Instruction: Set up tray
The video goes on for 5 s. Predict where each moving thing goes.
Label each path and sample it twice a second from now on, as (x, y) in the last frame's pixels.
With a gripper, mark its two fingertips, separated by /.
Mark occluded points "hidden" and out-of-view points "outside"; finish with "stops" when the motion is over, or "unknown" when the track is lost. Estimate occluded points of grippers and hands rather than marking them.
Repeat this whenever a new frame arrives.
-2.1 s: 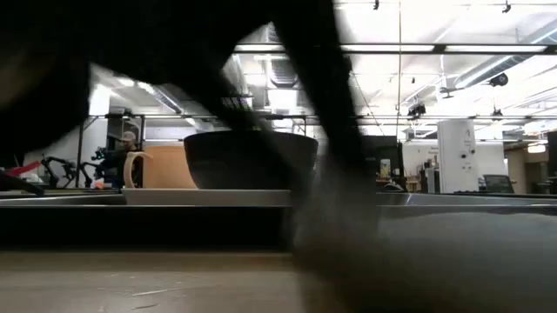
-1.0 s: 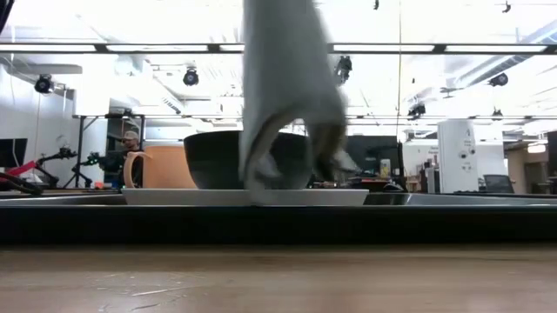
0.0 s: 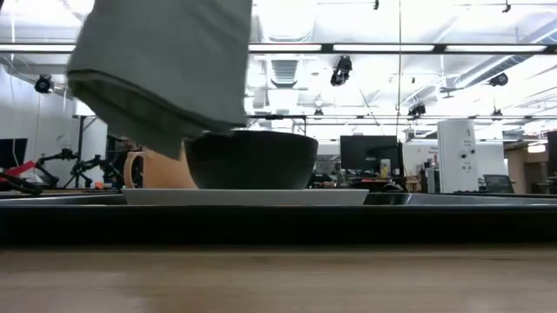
gray cloth napkin: (165, 52) (206, 49) (229, 47) (237, 45) (239, 40) (289, 32) (392, 39) (410, 97) (427, 154) (424, 177) (426, 188)
robot's right gripper: outside outside outside outside outside outside outside (426, 19)/(426, 20) (406, 116)/(406, 116) (390, 166)/(389, 166) (389, 190)/(389, 190)

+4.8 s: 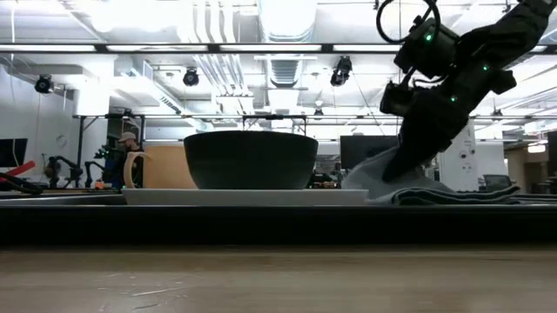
gray cloth napkin: (420, 184) (434, 193) (442, 198) stops
robot's right gripper: (385, 181)/(385, 181) (379, 163)/(378, 165) (404, 100)/(412, 100) (427, 149)/(443, 146) (427, 186)/(440, 183) (431, 205)/(441, 203) (434, 203)/(439, 203) (441, 204)/(442, 204) (446, 174)/(446, 174) (443, 161)/(443, 161) (434, 186)/(446, 186)

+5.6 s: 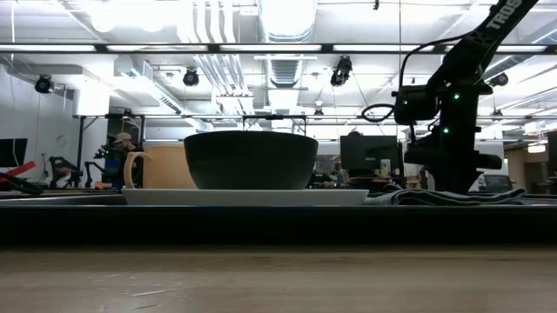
fork with pale handle: hidden hidden (444, 121) (389, 162) (389, 181) (391, 195) hidden hidden hidden hidden hidden
robot's left gripper: outside outside outside outside outside (75, 12)/outside (65, 13)/outside (53, 17)/outside (45, 34)/(7, 13) (40, 51)/(0, 32) (38, 56)/outside
robot's right gripper: (452, 212)/(459, 211) (467, 175)/(468, 175) (415, 129)/(416, 129) (368, 164)/(368, 164) (370, 182)/(371, 182) (378, 202)/(378, 202) (375, 206)/(375, 206) (380, 213)/(380, 213) (370, 208)/(380, 210) (385, 175)/(407, 176) (508, 184)/(543, 180)

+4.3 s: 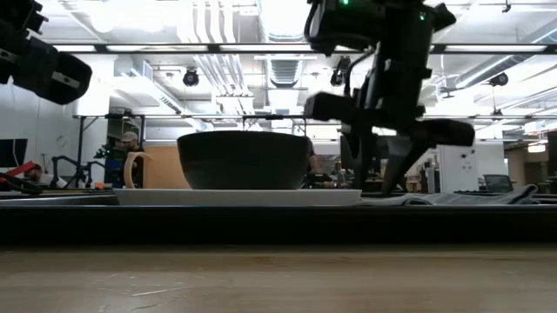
table knife: hidden hidden hidden hidden hidden hidden hidden hidden (498, 153) (456, 166) (426, 191)
robot's left gripper: (40, 47)/(0, 27) (39, 53)/outside (36, 61)/outside (31, 61)/outside stops
robot's right gripper: (362, 192)/(383, 196) (465, 181)/(493, 177) (548, 183)/outside (523, 180)/(549, 180) (538, 208)/outside (554, 192)/outside outside outside (544, 179)/(546, 178) (447, 164)/(448, 164) (410, 189)/(411, 189)

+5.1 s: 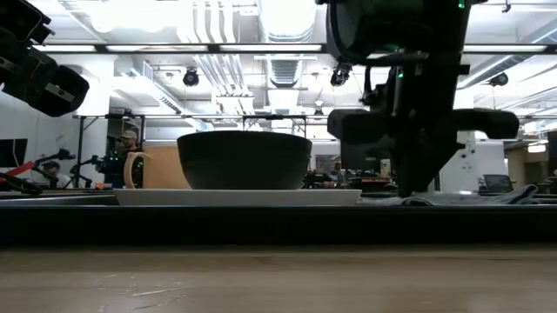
spoon with green handle: hidden hidden hidden hidden hidden hidden hidden hidden (451, 124) (445, 160) (440, 195)
robot's right gripper: (409, 195)/(410, 195) (400, 211)/(404, 210) (396, 178)/(409, 178) outside outside outside outside outside (414, 132)/(417, 132) (436, 196)/(439, 197) (417, 197)/(420, 197)

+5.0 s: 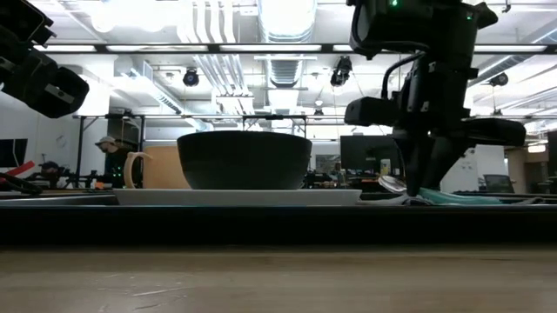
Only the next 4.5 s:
robot's left gripper: (31, 62)/outside (31, 62)/outside (53, 68)/(20, 49) (96, 87)/(78, 75) (121, 101)/(113, 93) (129, 93)/(119, 84) (130, 97)/(121, 90) stops
robot's right gripper: (417, 197)/(420, 197) (416, 211)/(425, 211) (410, 204)/(428, 206) (399, 160)/(412, 158) (395, 134)/(400, 134) (416, 87)/(415, 93) (437, 63)/(430, 71) (487, 25)/(467, 38) (498, 37)/(478, 49) (504, 46)/(484, 58)

